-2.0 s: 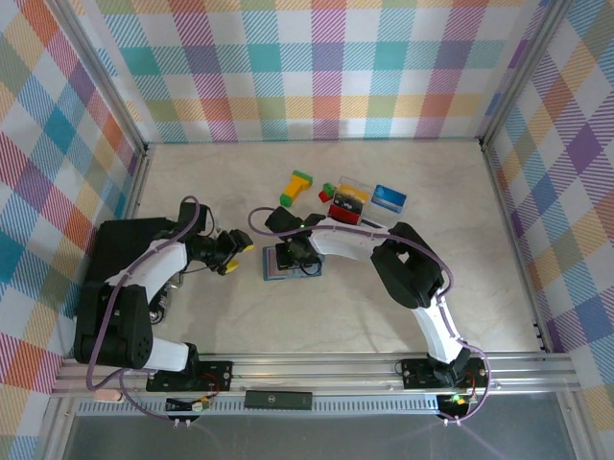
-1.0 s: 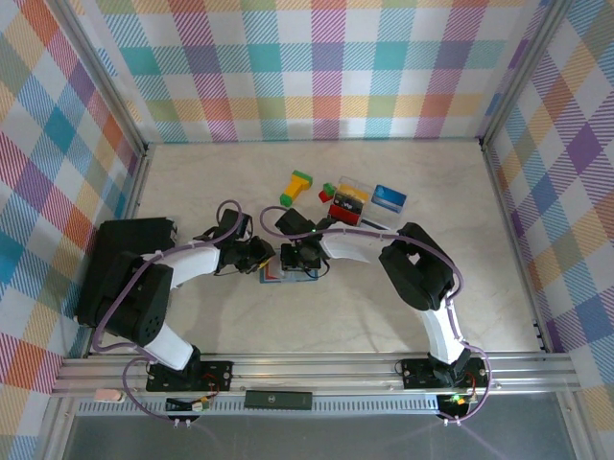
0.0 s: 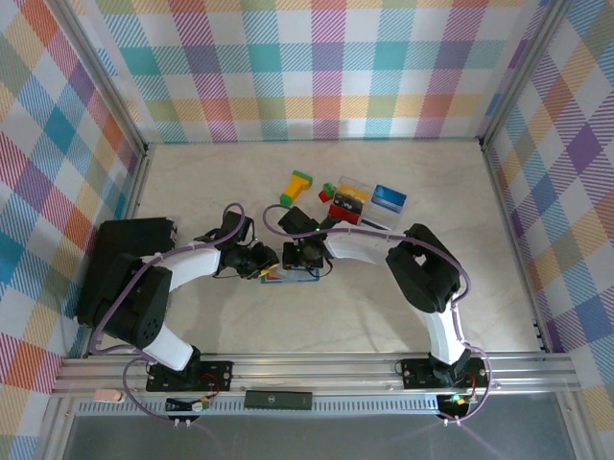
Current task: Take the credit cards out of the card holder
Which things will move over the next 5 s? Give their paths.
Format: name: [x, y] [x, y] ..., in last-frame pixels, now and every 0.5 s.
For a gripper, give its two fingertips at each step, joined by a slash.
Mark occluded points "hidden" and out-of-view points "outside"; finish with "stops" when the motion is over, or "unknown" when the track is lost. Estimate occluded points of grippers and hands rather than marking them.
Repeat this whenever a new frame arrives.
robot's left gripper: [272, 266]/[278, 263] [287, 261]/[295, 256] [298, 258]/[308, 252] [276, 242]/[285, 236] [264, 248]/[269, 245] [267, 256]/[270, 254] [267, 259]/[268, 258] stops
robot's right gripper: [288, 266]/[296, 266] [305, 240]/[325, 242] [332, 240]/[353, 246] [312, 242]/[329, 247] [289, 253]/[297, 255] [288, 261]/[292, 262] stops

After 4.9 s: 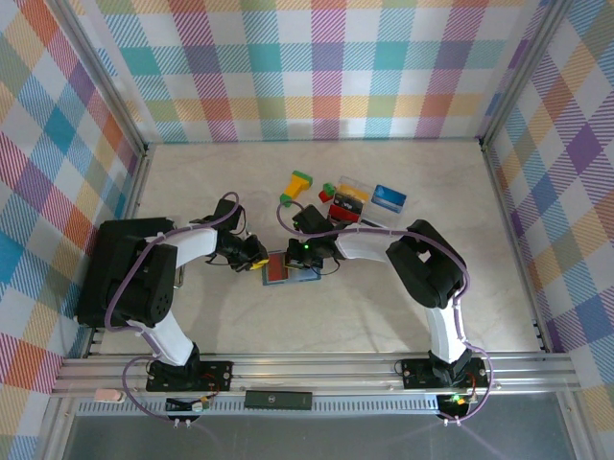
red credit card: [277, 266] [278, 266] [279, 266] [281, 265] [285, 261] [289, 256] [293, 248] [296, 230] [295, 207] [296, 198] [300, 194]
robot's left gripper: [263, 261]/[267, 260] [267, 260]/[269, 260] [266, 262]/[268, 261] [266, 262]/[268, 261] [266, 262]/[268, 262] [266, 262]/[268, 261] [260, 249]/[272, 243] [269, 222]/[282, 210] [289, 206]/[292, 202] [292, 192]/[292, 191] [289, 194]/[291, 190]
robot's right gripper: [288, 264]/[288, 264] [288, 264]/[288, 264] [291, 264]/[291, 264] [288, 265]/[291, 266] [288, 266]/[291, 267] [299, 262]/[299, 262] [301, 248]/[301, 248] [306, 228]/[306, 228] [305, 206]/[305, 206] stops

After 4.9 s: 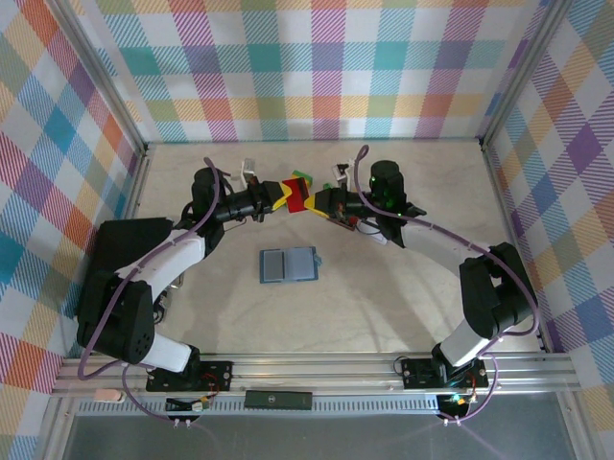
red credit card: [296, 195] [313, 194] [326, 202] [335, 208] [338, 210] [339, 212] [340, 213] [342, 213] hidden hidden [342, 214]
robot's left gripper: [292, 190]/[293, 190] [248, 220]/[265, 202] [231, 234]/[254, 216] [232, 236]/[255, 218] [233, 237]/[255, 218] [233, 237]/[256, 219] [234, 238]/[256, 219] [233, 238]/[256, 219] [226, 248]/[250, 230] [208, 254]/[231, 233] [206, 256]/[229, 235]
robot's right gripper: [305, 205]/[305, 205] [322, 203]/[322, 203] [340, 215]/[340, 215] [348, 216]/[348, 216] [352, 216]/[352, 216] [354, 218]/[354, 218] [351, 216]/[352, 215] [353, 209]/[358, 203] [326, 213]/[342, 205] [278, 255]/[302, 250] [269, 268]/[292, 263]

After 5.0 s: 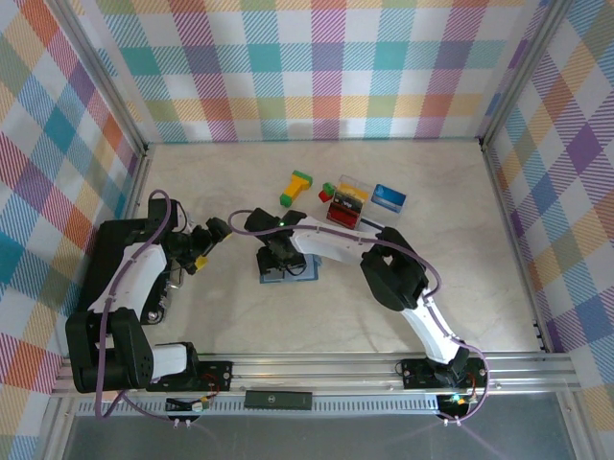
robot's left gripper: [206, 256]/[229, 236] [207, 256]/[231, 236] [216, 260]/[235, 242] [249, 262]/[260, 252] [268, 264]/[273, 260] [268, 266]/[271, 263] [268, 266]/[271, 263] [268, 266]/[271, 264] [245, 260]/[249, 255] [239, 263]/[243, 257] [239, 264]/[243, 258]
robot's right gripper: [270, 269]/[293, 263] [274, 272]/[295, 267] [279, 270]/[296, 267] [285, 268]/[298, 267] [285, 268]/[298, 267] [294, 265]/[309, 263] [315, 252]/[330, 252] [295, 254]/[306, 253] [270, 266]/[282, 262] [270, 273]/[285, 266] [272, 272]/[282, 268]

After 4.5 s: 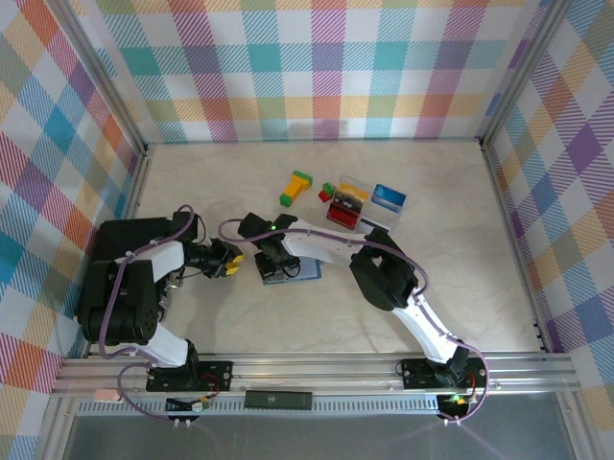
black credit card: [276, 265] [276, 265] [281, 263] [287, 262] stops
robot's left gripper: [239, 263]/[243, 257] [239, 264]/[243, 258] [239, 265]/[243, 260] [241, 264]/[246, 258] [261, 261]/[267, 255] [273, 255]/[277, 252] [279, 254]/[281, 252] stops
robot's right gripper: [270, 273]/[285, 266] [271, 272]/[282, 268] [278, 268]/[285, 266] [295, 258]/[306, 255] [320, 258]/[332, 258] [299, 247]/[307, 247] [299, 251]/[302, 251] [299, 256]/[302, 256] [298, 258]/[300, 259] stops

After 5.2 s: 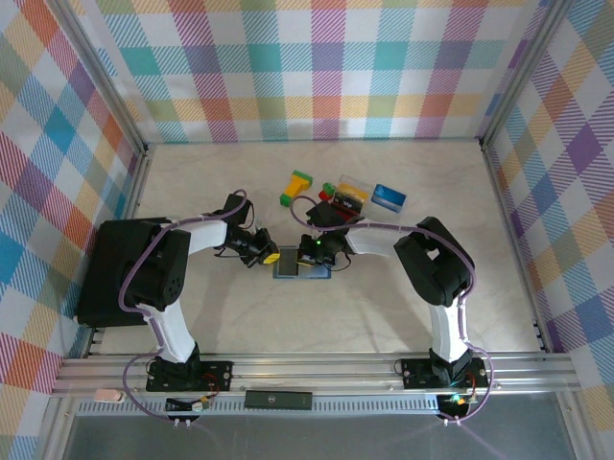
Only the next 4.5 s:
black credit card: [289, 262] [287, 263] [287, 263] [287, 263] [289, 261] [292, 261] [293, 262] [293, 262] [297, 260] [303, 258]

